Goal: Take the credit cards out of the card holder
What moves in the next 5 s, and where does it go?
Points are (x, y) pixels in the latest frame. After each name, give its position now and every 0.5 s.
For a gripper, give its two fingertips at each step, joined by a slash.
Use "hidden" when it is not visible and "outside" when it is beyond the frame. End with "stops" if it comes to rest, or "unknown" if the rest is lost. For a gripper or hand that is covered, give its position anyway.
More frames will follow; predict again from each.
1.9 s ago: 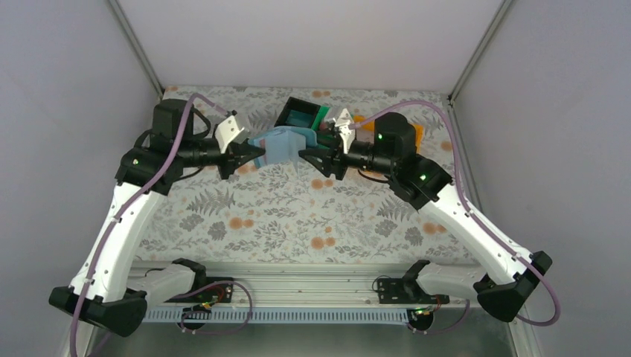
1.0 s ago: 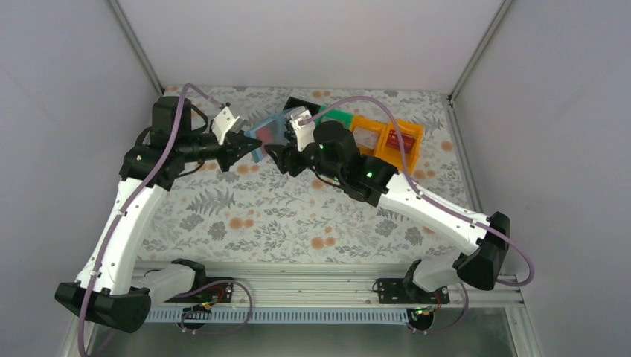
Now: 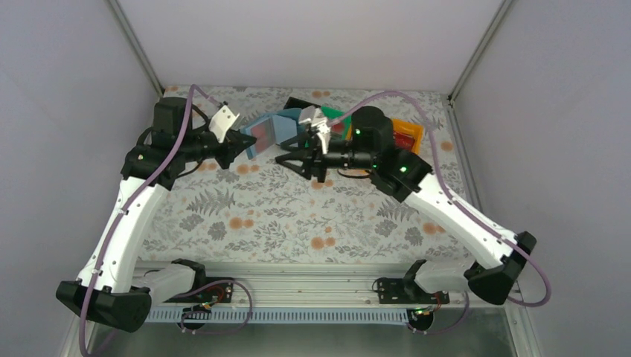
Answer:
blue card holder: (272, 132) (276, 139) (281, 149) (278, 155) (279, 157) (283, 150) (282, 150) (283, 152) (276, 143) (266, 141) (262, 144)
red credit card: (261, 135) (267, 145) (271, 156) (270, 161) (271, 161) (272, 156) (271, 156) hidden hidden hidden (274, 148)
robot's left gripper: (253, 137)/(254, 139) (259, 147)/(260, 149) (263, 157)/(263, 159) (262, 163)/(262, 165) (263, 161)/(263, 163) (263, 156)/(263, 158) (262, 158)/(263, 160) (260, 162)/(262, 172) (263, 139)/(270, 170) (259, 122)/(274, 151) (263, 129)/(270, 142)
robot's right gripper: (277, 158)/(281, 145) (280, 145)/(284, 138) (286, 150)/(289, 142) (280, 157)/(280, 155) (283, 176)/(282, 172) (305, 150)/(318, 131) (297, 147)/(305, 136) (300, 149)/(301, 147) (294, 142)/(294, 141) (275, 147)/(276, 146) (270, 149)/(271, 148)

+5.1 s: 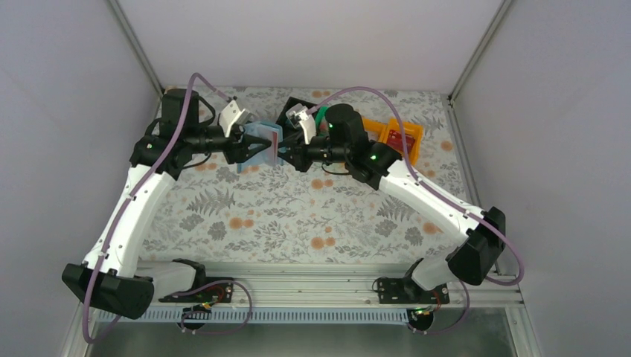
blue card holder: (261, 145) (262, 150) (264, 152) (263, 155) (266, 155) (270, 156) (270, 152) (266, 146) (265, 139) (272, 133) (277, 134)
red credit card: (274, 148) (277, 150) (279, 151) (280, 154) hidden hidden hidden (277, 151) (281, 146) (290, 139) (290, 139)
robot's left gripper: (263, 130)/(271, 143) (267, 139)/(267, 142) (266, 142)/(267, 145) (267, 149)/(267, 152) (245, 132)/(252, 140) (271, 144)/(275, 154) (267, 145)/(272, 150) (249, 134)/(258, 141) (232, 122)/(244, 131) (241, 102)/(267, 132) (263, 112)/(287, 139)
robot's right gripper: (270, 150)/(271, 149) (277, 153)/(278, 151) (292, 164)/(303, 135) (283, 152)/(283, 150) (306, 137)/(307, 136) (296, 152)/(298, 152) (274, 148)/(275, 147) (276, 146)/(277, 145) (280, 144)/(281, 144) (288, 132)/(289, 132) (287, 133)/(289, 133)

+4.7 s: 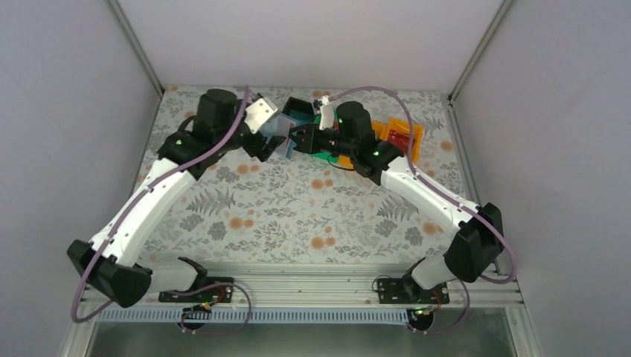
robot's left gripper: (259, 111)/(283, 138) (264, 112)/(288, 138) (246, 102)/(274, 125) (252, 113)/(273, 137) (252, 117)/(272, 143) (262, 110)/(281, 140) (262, 101)/(286, 125) (263, 105)/(288, 127) (247, 107)/(272, 128) (255, 113)/(276, 135) (261, 105)/(286, 133)
robot's right gripper: (288, 132)/(289, 132) (288, 132)/(290, 132) (288, 135)/(289, 135) (286, 140)/(288, 139) (290, 145)/(291, 144) (288, 141)/(290, 141) (282, 135)/(283, 134) (287, 133)/(288, 133) (289, 133)/(291, 133) (290, 132)/(291, 131) (288, 125)/(290, 124)

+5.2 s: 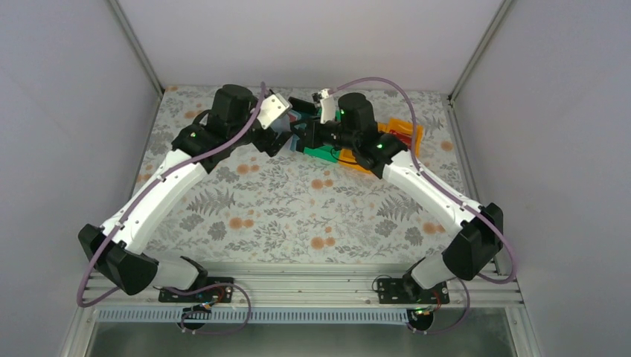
blue card holder: (283, 131) (282, 130) (276, 135) (274, 151) (281, 161) (285, 170) (287, 169) (289, 158) (292, 147) stops
red credit card: (295, 132) (292, 132) (285, 137) (285, 155) (295, 165) (298, 175) (298, 176) (299, 166) (299, 155) (300, 157) (295, 154)
robot's left gripper: (267, 106)/(292, 134) (258, 99)/(284, 125) (254, 105)/(277, 128) (269, 138)/(273, 149) (278, 160)/(278, 162) (282, 166)/(282, 168) (283, 164)/(283, 169) (272, 141)/(278, 173) (275, 133)/(287, 154) (280, 154)/(281, 156) (276, 155)/(277, 157)
robot's right gripper: (290, 126)/(291, 125) (292, 125)/(293, 125) (288, 133)/(289, 133) (290, 149)/(290, 147) (294, 151)/(303, 138) (290, 167)/(297, 148) (285, 164)/(285, 162) (290, 146)/(292, 145) (291, 137)/(292, 136) (296, 151)/(304, 139) (305, 160)/(306, 157)

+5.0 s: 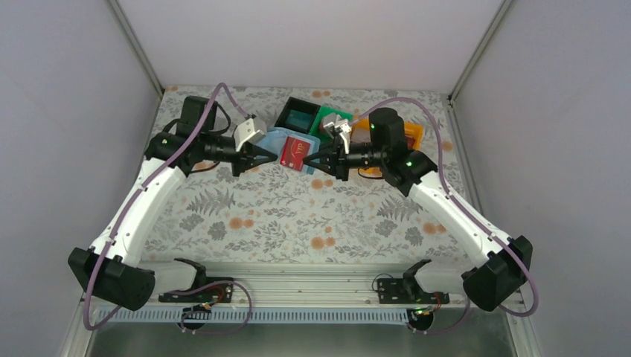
blue card holder: (290, 149) (289, 147) (291, 144) (292, 142) (288, 140) (285, 140) stops
red credit card: (295, 154) (294, 152) (298, 148) (296, 146) (291, 144) (287, 145) (285, 146) (285, 143) (285, 136) (285, 138) (284, 141)
robot's left gripper: (276, 155)/(277, 157) (276, 153)/(276, 154) (263, 129)/(274, 144) (256, 121)/(267, 133) (283, 142)/(289, 148) (278, 140)/(283, 146) (279, 145)/(280, 147) (267, 135)/(271, 150) (285, 135)/(289, 148) (277, 126)/(284, 137) (278, 132)/(281, 139)
robot's right gripper: (304, 160)/(305, 157) (300, 160)/(301, 154) (303, 149)/(304, 148) (302, 148)/(304, 148) (293, 149)/(295, 148) (288, 152)/(290, 150) (289, 152)/(291, 150) (290, 144)/(292, 142) stops

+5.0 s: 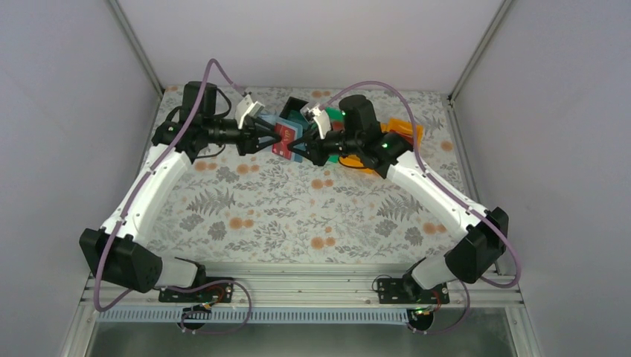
blue card holder: (281, 138) (278, 145) (282, 152) (281, 156) (282, 157) (278, 178) (272, 203) stops
red credit card: (284, 141) (284, 148) (287, 156) (287, 160) (284, 161) (270, 153) (251, 144) (255, 134) (262, 143) (268, 152) (269, 153)
robot's left gripper: (277, 131)/(281, 138) (278, 143)/(279, 144) (280, 151)/(281, 152) (279, 155)/(279, 156) (277, 158)/(277, 159) (253, 142)/(253, 143) (239, 141)/(240, 141) (245, 131)/(245, 131) (253, 141)/(253, 141) (257, 144)/(257, 144) (258, 144)/(258, 144)
robot's right gripper: (288, 146)/(290, 145) (290, 152)/(291, 151) (296, 159)/(299, 152) (300, 160)/(301, 159) (301, 163)/(302, 161) (316, 157)/(316, 156) (286, 200)/(292, 197) (299, 142)/(311, 119) (285, 138)/(283, 132) (281, 137)/(280, 137) (272, 151)/(271, 150)

